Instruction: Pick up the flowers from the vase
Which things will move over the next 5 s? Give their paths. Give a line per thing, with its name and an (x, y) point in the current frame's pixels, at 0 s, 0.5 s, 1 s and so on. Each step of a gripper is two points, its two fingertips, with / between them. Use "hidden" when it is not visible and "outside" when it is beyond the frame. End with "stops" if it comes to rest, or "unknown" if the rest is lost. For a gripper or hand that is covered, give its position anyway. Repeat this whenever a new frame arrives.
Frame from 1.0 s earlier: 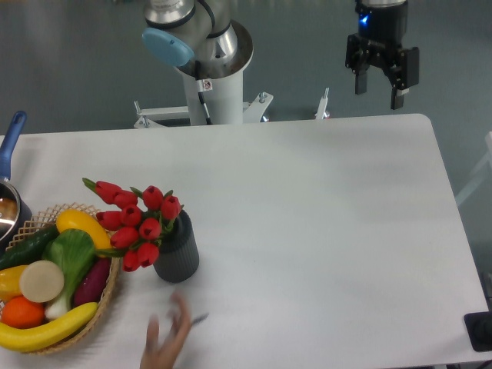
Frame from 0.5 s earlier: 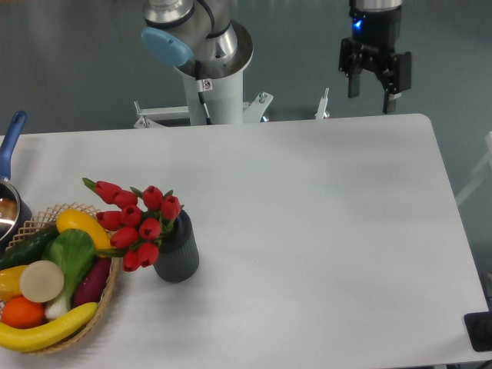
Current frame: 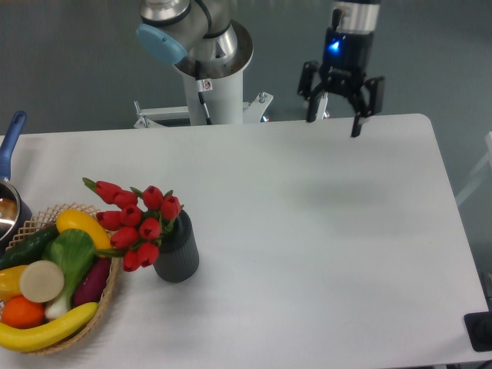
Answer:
red tulip bouquet: (142, 224) (142, 224) (142, 224) (142, 224) (142, 224) (142, 223) (138, 221) (137, 220) (138, 216) (137, 206) (131, 192)
gripper: (354, 134)/(312, 121) (289, 178)/(250, 158) (235, 196)/(200, 168) (195, 228)/(165, 193) (184, 232)/(155, 196) (170, 239)/(144, 202) (157, 239)/(142, 216) (155, 236)/(144, 220) (159, 234)/(148, 219) (157, 223)/(145, 208) (150, 217)/(136, 201)

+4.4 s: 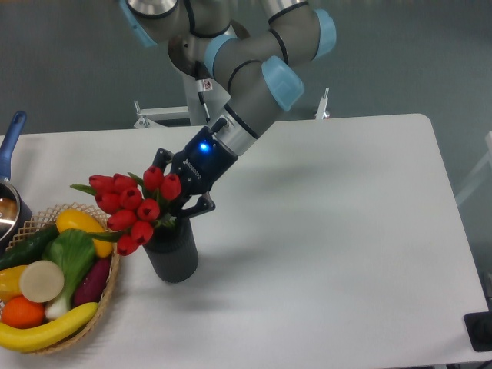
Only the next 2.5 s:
red tulip bouquet: (138, 208) (132, 194) (126, 180) (128, 159) (177, 135) (263, 122)
gripper: (158, 225)/(146, 209) (151, 217)/(137, 201) (144, 210)/(129, 193) (148, 189)/(130, 172) (172, 163)/(151, 146) (288, 151)/(263, 139)

